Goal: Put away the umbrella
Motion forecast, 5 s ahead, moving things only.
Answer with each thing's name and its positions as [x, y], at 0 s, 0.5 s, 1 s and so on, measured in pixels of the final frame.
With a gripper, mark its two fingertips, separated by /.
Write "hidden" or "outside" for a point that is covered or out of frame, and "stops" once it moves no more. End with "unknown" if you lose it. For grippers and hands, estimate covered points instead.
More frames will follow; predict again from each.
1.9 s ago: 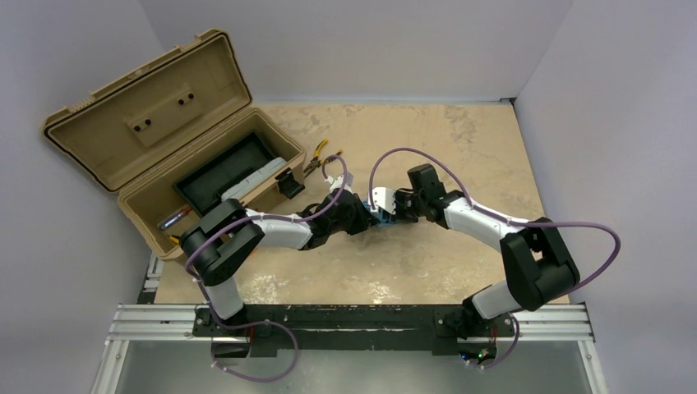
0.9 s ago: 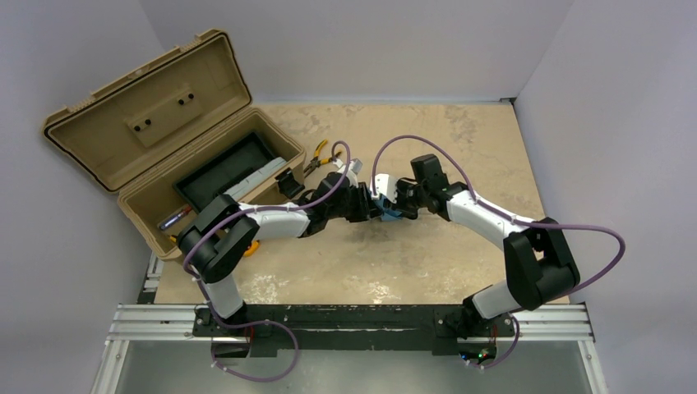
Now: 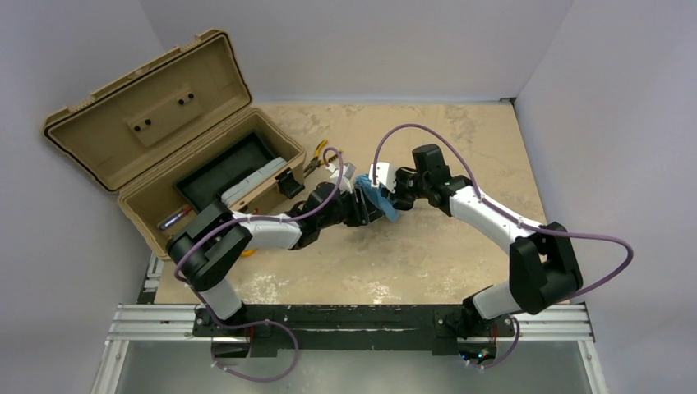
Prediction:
light blue folding umbrella: [388, 198] [387, 199] [387, 198] [386, 197] [386, 196] [386, 194] [387, 191] [391, 186] [394, 180] [398, 174] [400, 171]
robot's left gripper: [375, 213]/[384, 213] [369, 221]/[379, 221] [380, 220]/[391, 219] [393, 211]/[394, 211] [371, 223]/[373, 222] [356, 232]/[364, 231] [352, 222]/[371, 226] [362, 216]/[383, 218] [372, 201]/[389, 201] [383, 190]/[383, 190] [390, 180]/[390, 180]
robot's right gripper: [386, 193]/[388, 186] [386, 193]/[388, 185] [386, 192]/[388, 185] [386, 192]/[388, 185] [388, 192]/[389, 185] [389, 191]/[390, 184] [389, 187]/[391, 180] [394, 177]/[397, 170] [393, 170]/[396, 163] [393, 167]/[397, 161] [397, 162]/[401, 155]

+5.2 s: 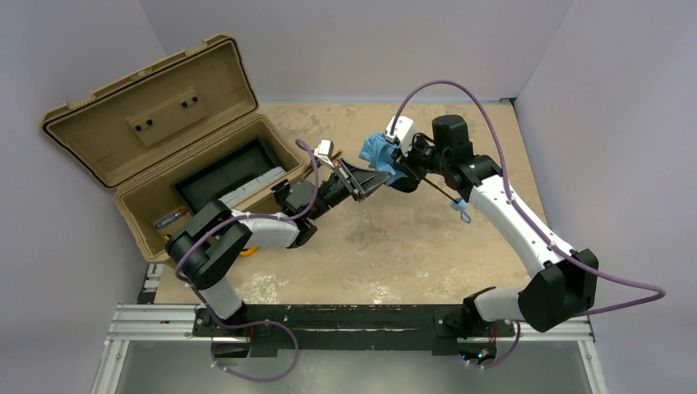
light blue folding umbrella: [401, 170] [403, 170] [403, 166] [401, 160] [401, 162] [411, 152] [429, 82] [455, 34] [429, 164] [414, 206] [408, 213]
robot's left gripper: [390, 173]/[390, 173] [375, 150]/[375, 149] [373, 147]/[372, 146] [390, 163]/[390, 163] [364, 179]/[364, 176] [334, 192]/[340, 189] [320, 189]/[327, 185] [320, 192]/[327, 189] [321, 199]/[328, 196] [325, 210]/[332, 209] [312, 207]/[328, 232]
robot's right gripper: [396, 163]/[400, 156] [399, 163]/[403, 156] [400, 162]/[405, 156] [399, 152]/[404, 146] [402, 158]/[406, 151] [416, 153]/[418, 146] [432, 69]/[436, 60] [445, 30]/[450, 21] [413, 185]/[414, 177] [405, 217]/[405, 210] [398, 225]/[396, 218]

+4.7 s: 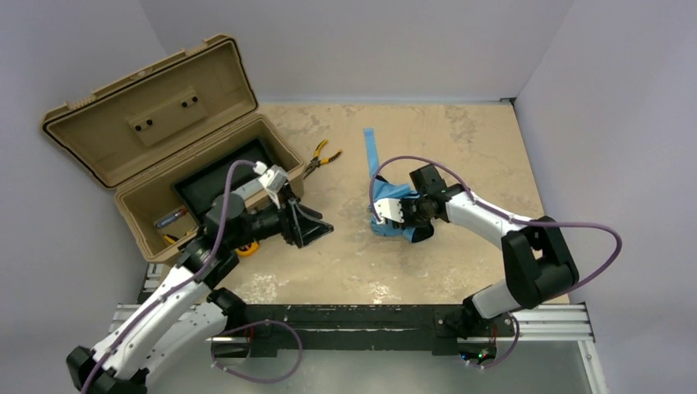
light blue folding umbrella: [411, 210] [406, 215] [407, 221] [410, 226] [414, 243] [415, 245] [415, 245] [416, 239] [417, 233] [415, 229] [412, 226]
robot's left gripper: [322, 215]/[332, 225] [323, 223]/[336, 245] [331, 223]/[350, 234] [368, 240]/[370, 273] [391, 225]/[393, 253] [395, 237]/[394, 266] [393, 234]/[393, 260] [393, 241]/[393, 244] [391, 234]/[392, 238] stops
robot's right gripper: [403, 224]/[402, 217] [397, 227]/[395, 221] [409, 234]/[407, 228] [407, 238]/[405, 233] [406, 252]/[405, 249] [406, 254]/[405, 251] [406, 254]/[405, 251] [406, 248]/[404, 240] [412, 208]/[411, 192] [419, 201]/[415, 176] [417, 234]/[408, 203]

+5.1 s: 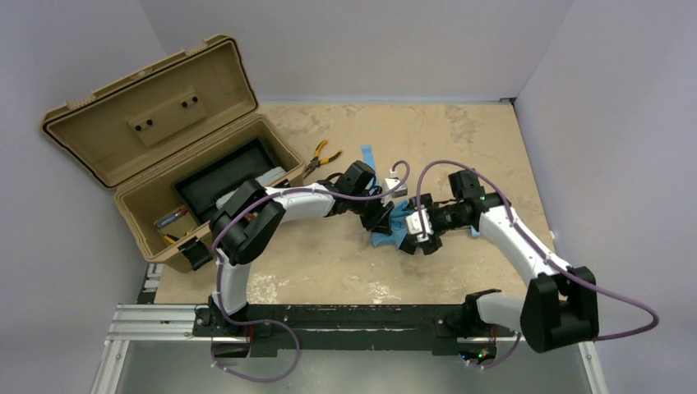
light blue folding umbrella: [412, 225] [408, 222] [407, 212] [402, 205] [398, 209] [396, 214] [394, 220] [393, 225] [390, 223] [386, 214] [382, 205]
robot's left gripper: [389, 231]/[390, 234] [388, 232]/[390, 234] [387, 230]/[389, 231] [377, 215]/[386, 215] [354, 195]/[367, 199] [343, 209]/[362, 223] [352, 223]/[363, 252] [380, 214]/[385, 241] [377, 233]/[377, 236] [368, 221]/[370, 225] [363, 216]/[365, 219]
robot's right gripper: [412, 241]/[403, 209] [406, 247]/[398, 219] [398, 234]/[395, 227] [393, 224]/[392, 220] [395, 225]/[393, 220] [396, 226]/[394, 221] [392, 225]/[390, 221] [386, 232]/[385, 229] [385, 238]/[384, 235] [393, 218]/[390, 203] [408, 215]/[399, 183]

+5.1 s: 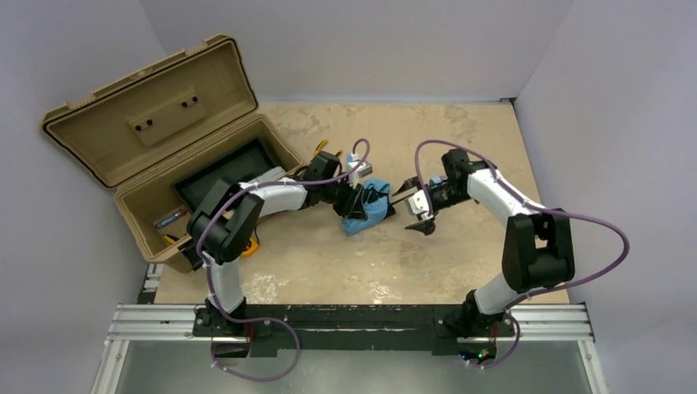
light blue folding umbrella: [380, 202] [380, 201] [387, 200] [395, 198] [406, 205] [402, 214] [400, 224] [401, 229] [404, 238] [404, 236] [403, 221]
robot's left gripper: [363, 215]/[365, 218] [365, 217]/[368, 218] [366, 216]/[370, 217] [355, 180]/[367, 186] [313, 188]/[336, 206] [364, 234]/[370, 266] [377, 218]/[387, 242] [369, 230]/[381, 254] [370, 234]/[384, 260] [378, 248]/[381, 254] [376, 239]/[382, 247]
robot's right gripper: [404, 227]/[392, 196] [383, 225]/[371, 200] [375, 217]/[370, 208] [396, 218]/[391, 208] [412, 222]/[407, 212] [405, 232]/[399, 223] [401, 240]/[395, 231] [401, 245]/[395, 237] [401, 255]/[396, 247] [399, 253]/[394, 245] [402, 217]/[394, 194]

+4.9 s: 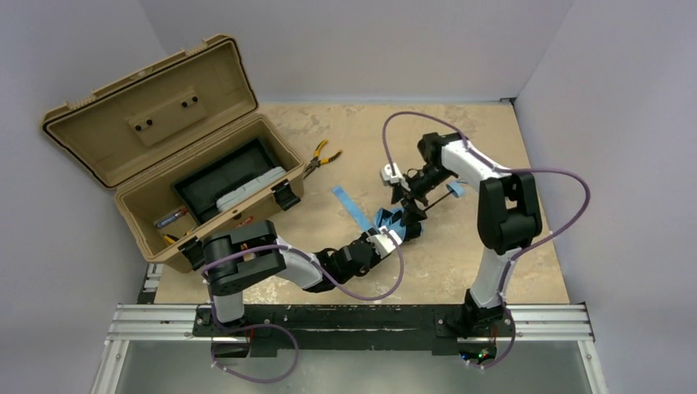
light blue folding umbrella: [404, 222] [398, 218] [399, 213] [400, 208] [403, 208] [403, 210] [404, 215] [404, 223] stops
robot's left gripper: [376, 240]/[382, 248] [374, 236]/[381, 242] [380, 228]/[386, 233] [384, 226]/[390, 229] [373, 227]/[384, 231] [356, 221]/[372, 222] [362, 219]/[371, 217] [376, 216]/[376, 216] [367, 221]/[373, 219] [372, 224]/[377, 224] [372, 226]/[376, 226]
robot's right gripper: [400, 225]/[392, 204] [412, 224]/[398, 193] [404, 236]/[385, 210] [399, 218]/[393, 210] [397, 220]/[391, 213] [402, 225]/[396, 217] [405, 228]/[398, 221] [402, 237]/[395, 230] stops

